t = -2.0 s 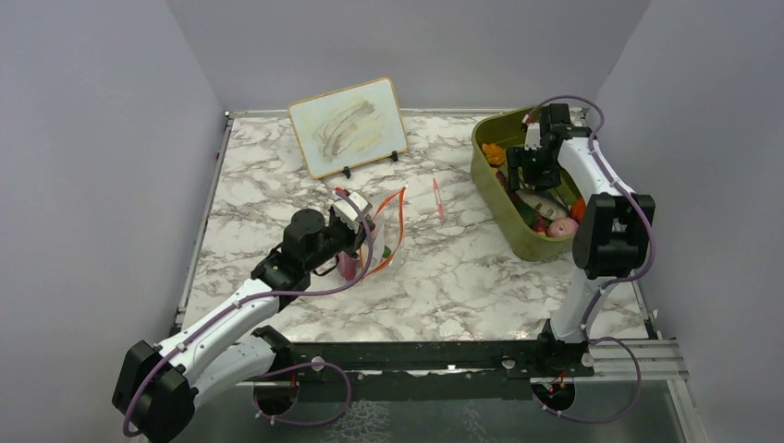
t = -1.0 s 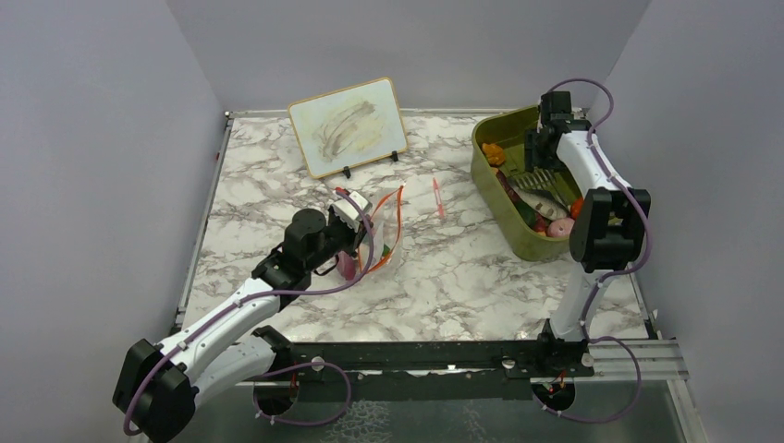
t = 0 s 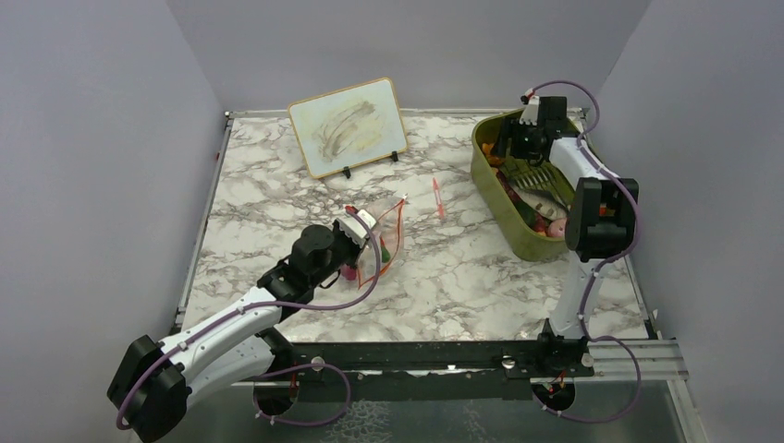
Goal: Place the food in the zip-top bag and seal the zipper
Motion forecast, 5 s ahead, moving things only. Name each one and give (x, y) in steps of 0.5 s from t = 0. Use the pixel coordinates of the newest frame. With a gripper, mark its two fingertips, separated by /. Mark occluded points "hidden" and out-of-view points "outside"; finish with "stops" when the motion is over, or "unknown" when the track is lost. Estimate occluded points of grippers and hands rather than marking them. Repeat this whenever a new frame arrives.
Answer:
clear zip-top bag with red zipper: (375, 244) (373, 244) (372, 243) (370, 235) (378, 230) (383, 226) (383, 229) stops
small yellow-orange food piece: (492, 154) (495, 157) (501, 160) (516, 140) (498, 138) (440, 175) (410, 200) (406, 207) (396, 218) stops
robot's left gripper: (369, 232)/(370, 233) (366, 235)/(366, 235) (365, 233)/(366, 234) (368, 220)/(368, 221) (375, 207)/(375, 207) (383, 204)/(384, 204) (388, 208)/(388, 208) (391, 208)/(392, 209) (394, 208)/(394, 208) (388, 210)/(388, 210) (379, 215)/(379, 215)
robot's right gripper: (492, 153)/(513, 154) (483, 151)/(502, 152) (493, 157)/(499, 157) (508, 136)/(514, 136) (495, 126)/(501, 126) (438, 162)/(443, 163) (401, 191)/(406, 193) (399, 198)/(408, 201) (398, 201)/(412, 204) (414, 193)/(429, 190) (469, 170)/(491, 170)

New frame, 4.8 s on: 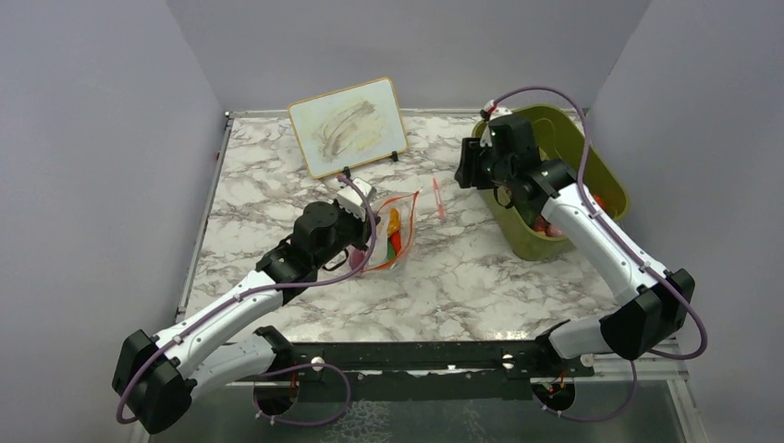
orange toy pumpkin: (586, 209) (586, 209) (586, 209) (584, 210) (583, 210) (580, 203) (567, 177) (537, 153) (499, 164) (469, 185) (435, 205)
robot's left gripper: (379, 216)/(379, 216) (379, 216)/(380, 216) (380, 219)/(380, 220) (376, 223)/(377, 224) (375, 224)/(376, 224) (375, 224)/(375, 225) (376, 221)/(376, 222) (390, 215)/(390, 215) (394, 218)/(395, 218) (401, 218)/(401, 218) (402, 217)/(403, 217)
robot's right gripper: (458, 175)/(478, 174) (530, 162)/(557, 169) (568, 180)/(594, 193) (574, 195)/(604, 209) (572, 202)/(598, 212) (572, 199)/(595, 207) (565, 170)/(590, 179) (525, 147)/(551, 152) (498, 166)/(521, 165) (466, 191)/(480, 187) (434, 212)/(446, 207)

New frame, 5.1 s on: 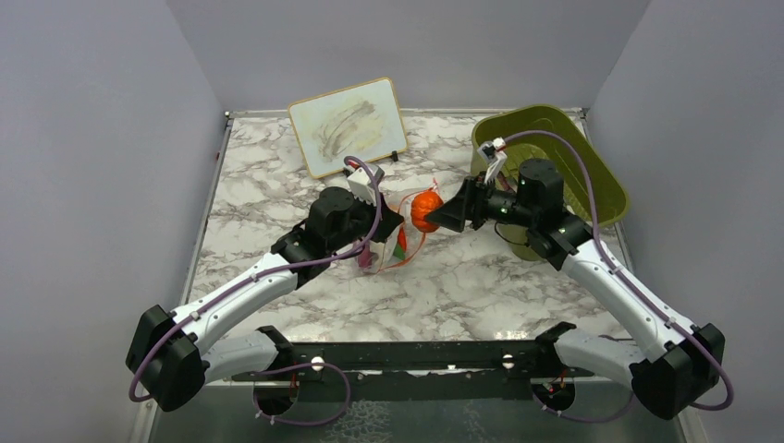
clear zip-top bag with red zipper: (393, 231) (396, 235) (394, 235) (397, 238) (397, 240) (399, 247) (402, 257) (402, 259) (401, 257) (401, 253) (407, 245)
small yellow-orange food piece: (393, 224) (397, 226) (399, 226) (403, 228) (404, 230) (410, 239) (417, 250) (420, 252) (421, 251) (419, 247) (420, 243)
orange toy pumpkin: (426, 210) (418, 219) (416, 224) (415, 230) (410, 249) (406, 258) (402, 264) (401, 265) (402, 265) (400, 260) (400, 255)
robot's left gripper: (403, 216)/(403, 217) (402, 214)/(403, 214) (403, 214)/(403, 214) (403, 213)/(403, 213) (401, 214)/(402, 214) (399, 214)/(400, 214) (400, 224)/(400, 224) (401, 228)/(401, 229) (402, 226)/(403, 226) (399, 220)/(404, 227) (378, 232)/(383, 261)
robot's right gripper: (428, 215)/(439, 210) (417, 224)/(431, 220) (415, 227)/(432, 224) (415, 221)/(435, 219) (423, 218)/(437, 216) (435, 214)/(448, 203) (452, 242)/(459, 220) (441, 258)/(443, 236) (439, 264)/(440, 239) (439, 241)/(439, 238) (445, 229)/(446, 227)

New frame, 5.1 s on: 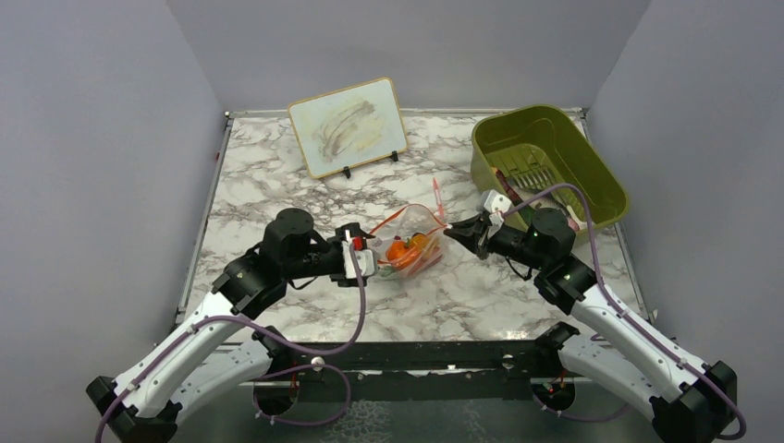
clear zip-top bag with red zipper: (408, 242) (409, 242) (410, 242) (409, 244) (405, 249) (402, 253) (397, 256) (396, 261) stops
small yellow-orange food piece: (420, 242) (421, 242) (424, 241) (422, 246) (418, 254) (420, 260) stops
robot's left gripper: (377, 238)/(380, 266) (357, 232)/(361, 258) (359, 244)/(360, 250) (356, 227)/(356, 227) (352, 230)/(352, 230) (387, 210)/(389, 240) (428, 216)/(425, 250) (435, 232)/(432, 253) (432, 243)/(432, 243) (431, 246)/(431, 247) (436, 238)/(434, 257)
robot's right gripper: (446, 228)/(447, 226) (446, 228)/(447, 225) (449, 228)/(450, 225) (454, 229)/(455, 226) (450, 234)/(451, 232) (442, 238)/(443, 236) (438, 240)/(438, 237) (437, 243)/(437, 240) (438, 255)/(440, 244) (437, 254)/(437, 252) (434, 251)/(434, 249)

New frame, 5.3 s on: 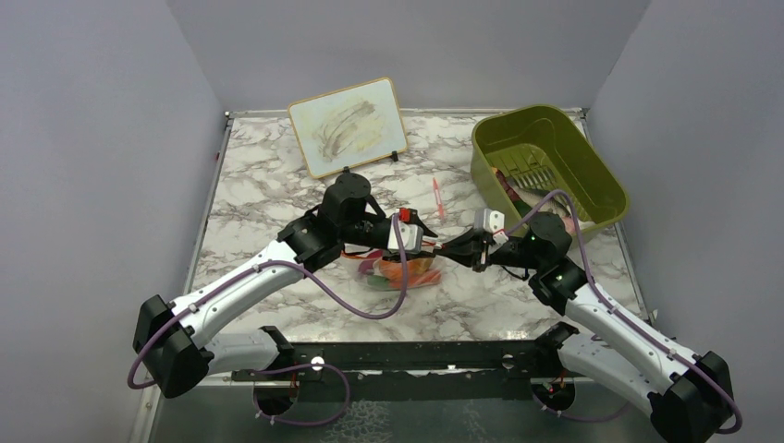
robot's left gripper: (439, 238)/(436, 255) (441, 239)/(439, 254) (442, 242)/(441, 252) (440, 247)/(440, 250) (434, 244)/(433, 247) (432, 247)/(432, 250) (432, 247)/(432, 250) (425, 246)/(425, 249) stops

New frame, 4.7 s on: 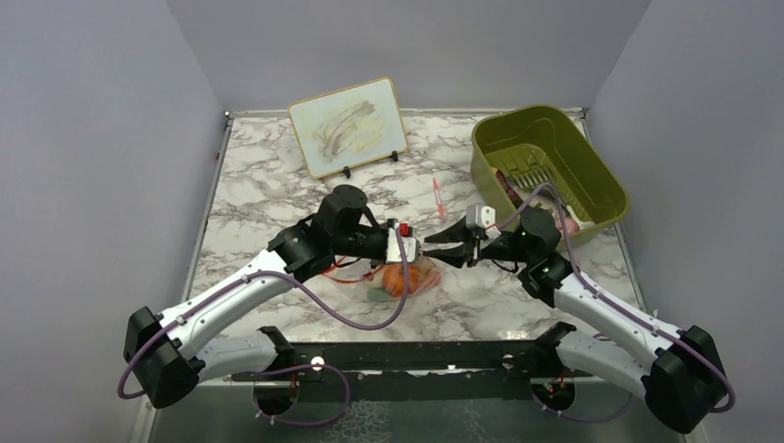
clear zip-top bag with red zipper: (394, 273) (394, 273) (394, 273) (393, 274) (390, 277) (390, 277) (390, 277) (392, 273) (395, 267) (400, 264) (409, 259)
robot's left gripper: (421, 250)/(421, 253) (420, 248)/(420, 251) (419, 247)/(419, 250) (412, 248)/(412, 251) (407, 252)/(407, 255) (412, 252)/(412, 255) (412, 251)/(411, 254) (409, 246)/(409, 249) (402, 245)/(402, 248) (394, 244)/(394, 247) (388, 239)/(388, 242)
robot's right gripper: (423, 252)/(424, 240) (419, 249)/(419, 247) (423, 246)/(423, 244) (428, 245)/(429, 243) (424, 259)/(426, 245) (414, 255)/(415, 242) (411, 252)/(411, 250) (416, 245)/(417, 243) (425, 243)/(426, 240) (439, 234)/(440, 231) (457, 226)/(458, 224)

